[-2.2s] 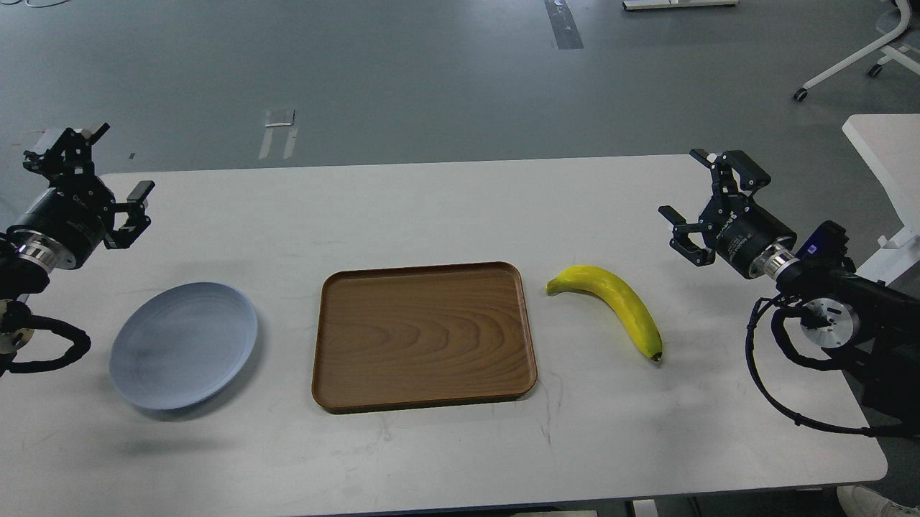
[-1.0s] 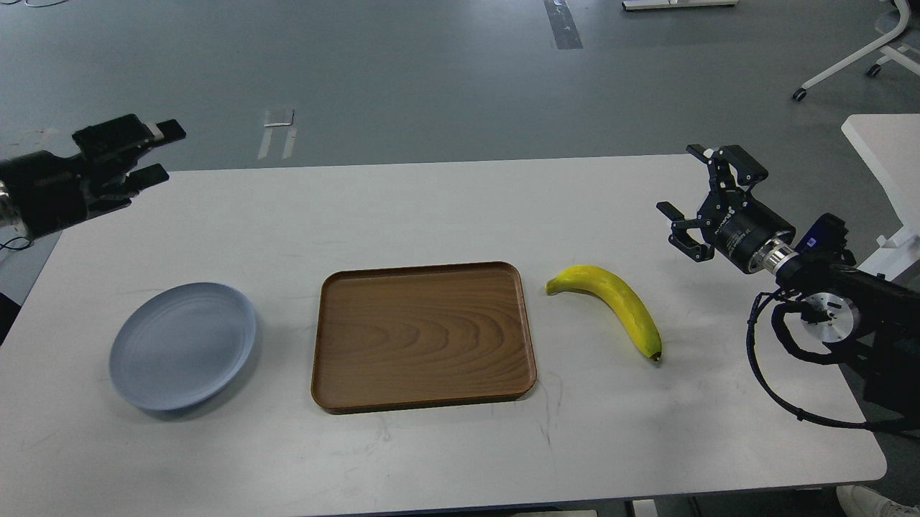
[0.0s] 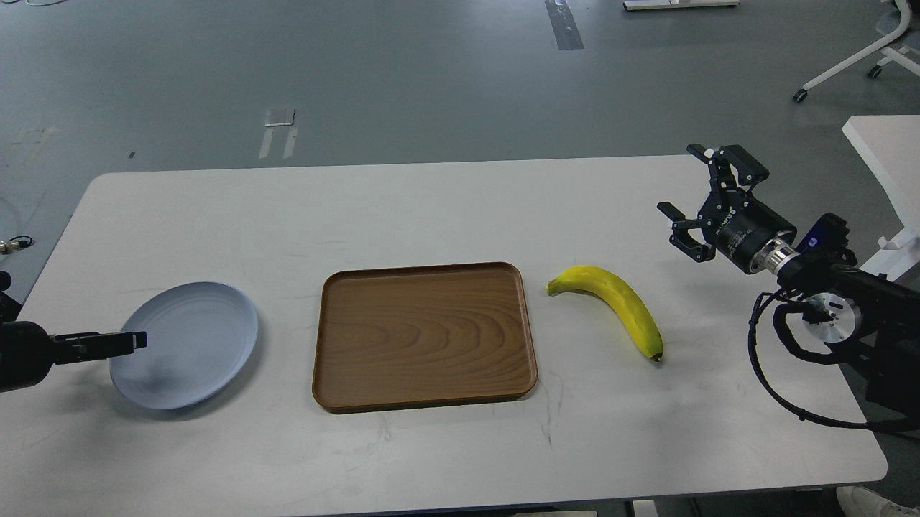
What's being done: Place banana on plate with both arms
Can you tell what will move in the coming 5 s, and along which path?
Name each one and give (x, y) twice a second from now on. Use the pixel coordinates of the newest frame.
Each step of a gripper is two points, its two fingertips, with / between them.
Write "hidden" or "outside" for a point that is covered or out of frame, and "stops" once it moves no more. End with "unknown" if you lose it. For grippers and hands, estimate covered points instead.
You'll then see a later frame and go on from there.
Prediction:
light blue plate: (184, 346) (183, 346) (183, 346) (214, 308) (274, 216) (391, 263) (443, 308) (435, 323) stops
robot's left gripper: (161, 320)/(113, 325) (155, 332)/(117, 338) (144, 337)/(144, 337) (150, 295)/(150, 295) (245, 190)/(245, 190) (402, 250)/(402, 250) (414, 269)/(414, 269) (407, 287)/(407, 287) (418, 285)/(378, 279) (375, 121)/(365, 169) (173, 83)/(221, 138)
robot's right gripper: (707, 156)/(677, 209) (707, 156)/(677, 209) (707, 156)/(677, 209) (707, 157)/(677, 210) (708, 157)/(678, 209) (732, 152)/(701, 205) (747, 151)/(715, 205) (746, 153)/(715, 206) (745, 153)/(713, 207) (744, 153)/(712, 206) (695, 176)/(685, 228)

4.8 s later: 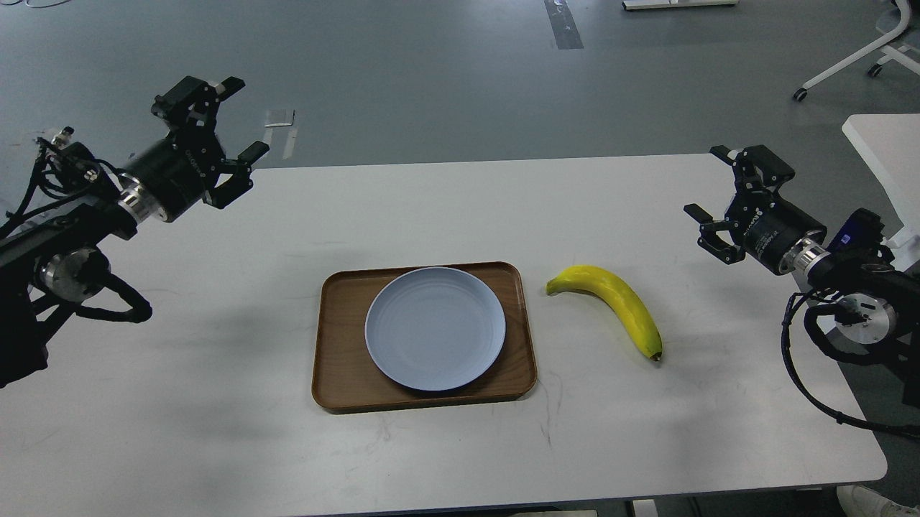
yellow banana: (615, 302) (615, 302) (615, 302) (615, 302) (611, 306) (627, 254) (524, 220) (439, 259) (447, 274) (454, 288) (450, 305)
robot's left gripper: (216, 70)/(253, 129) (172, 82)/(221, 137) (168, 79)/(217, 134) (167, 79)/(216, 135) (159, 82)/(209, 137) (159, 81)/(210, 136) (168, 73)/(218, 129) (158, 72)/(209, 128) (145, 70)/(196, 127) stops
robot's right gripper: (724, 162)/(699, 216) (645, 186)/(671, 217) (630, 290)/(673, 274) (622, 310)/(656, 291) (625, 312)/(625, 312) (643, 264)/(643, 264) (548, 213)/(548, 213) (444, 271)/(444, 271) (469, 275)/(469, 275) (466, 296)/(472, 294) (464, 315)/(487, 309)

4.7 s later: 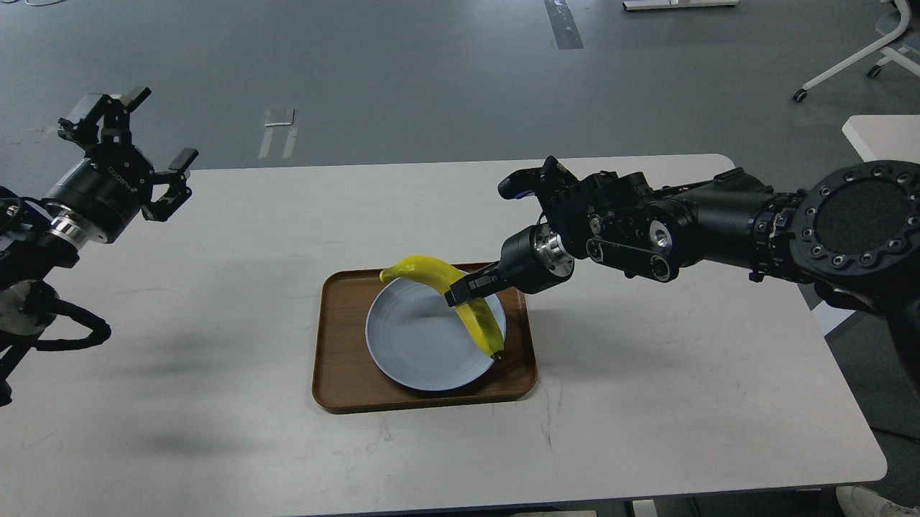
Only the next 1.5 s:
yellow banana: (456, 296) (444, 313) (440, 320) (440, 320)
robot's right gripper: (465, 303)/(479, 299) (462, 319)/(491, 311) (415, 251)/(459, 248) (549, 115)/(553, 164)

